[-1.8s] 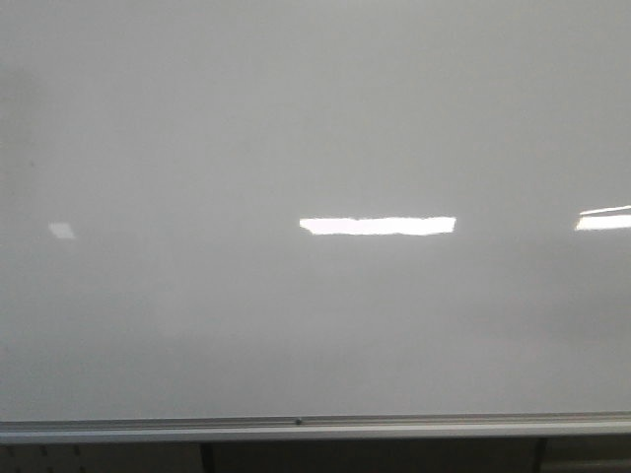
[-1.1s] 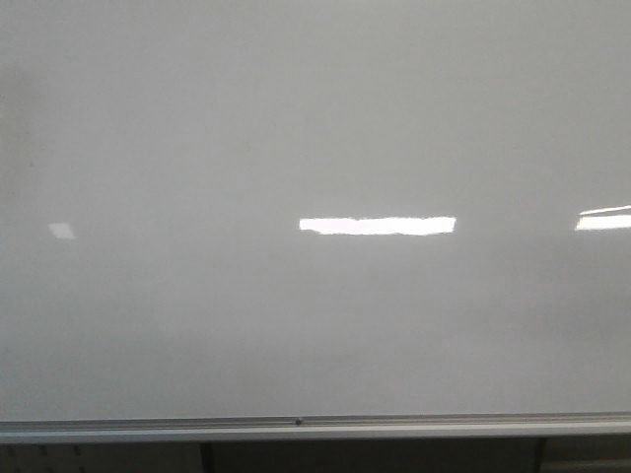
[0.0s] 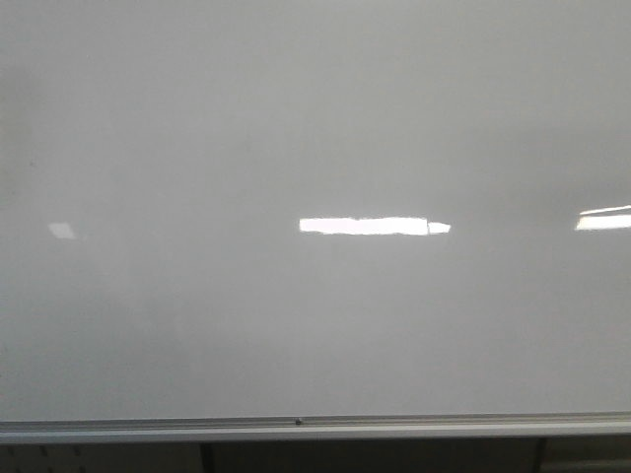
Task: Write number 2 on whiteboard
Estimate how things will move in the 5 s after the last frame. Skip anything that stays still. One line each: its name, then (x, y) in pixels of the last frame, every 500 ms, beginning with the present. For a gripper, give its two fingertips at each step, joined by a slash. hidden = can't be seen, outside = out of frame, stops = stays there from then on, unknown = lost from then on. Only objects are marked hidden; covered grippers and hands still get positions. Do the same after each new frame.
left gripper: outside outside outside outside outside outside outside outside (17, 125)/(20, 109) outside (45, 84)/(57, 67)

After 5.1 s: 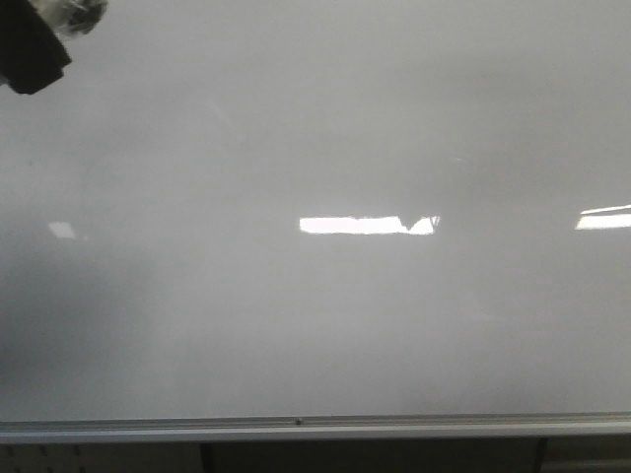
black marker with taped magnet: (53, 18) (190, 20) (205, 20) (208, 20) (235, 26) (466, 28) (570, 1) (560, 6) (543, 18) (524, 35) (529, 61)
left gripper: (45, 84)/(57, 67) (181, 107)/(200, 83) (193, 112)/(215, 88) (190, 117)/(214, 90) (178, 102)/(203, 73) outside outside outside outside outside outside
right gripper: outside outside outside outside outside outside outside outside (568, 27)/(558, 5) (545, 49)/(531, 22) (552, 83)/(539, 54)

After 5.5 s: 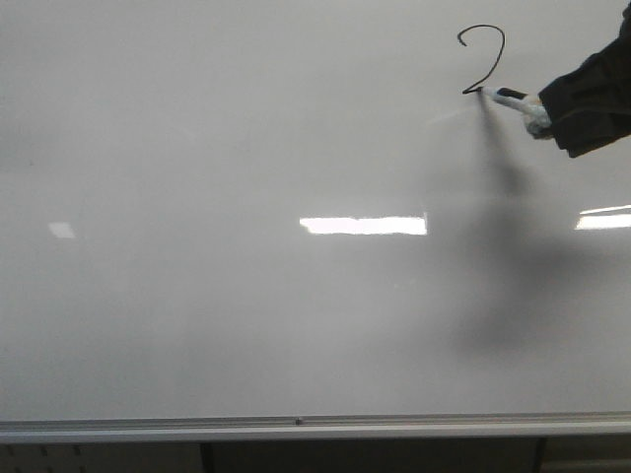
black marker with taped magnet: (530, 106) (569, 53) (524, 74) (471, 56) (461, 52) (460, 50) (404, 62) (84, 0) hidden hidden hidden
left gripper: outside outside outside (343, 77)/(380, 20) (405, 149)/(429, 105) (398, 137)/(419, 98) (328, 137)/(346, 104) outside outside outside outside
right gripper: (558, 134)/(545, 102) (600, 85)/(606, 51) (619, 77)/(613, 39) (600, 72)/(593, 21) (596, 71)/(590, 18) (600, 68)/(599, 14) outside outside outside outside outside

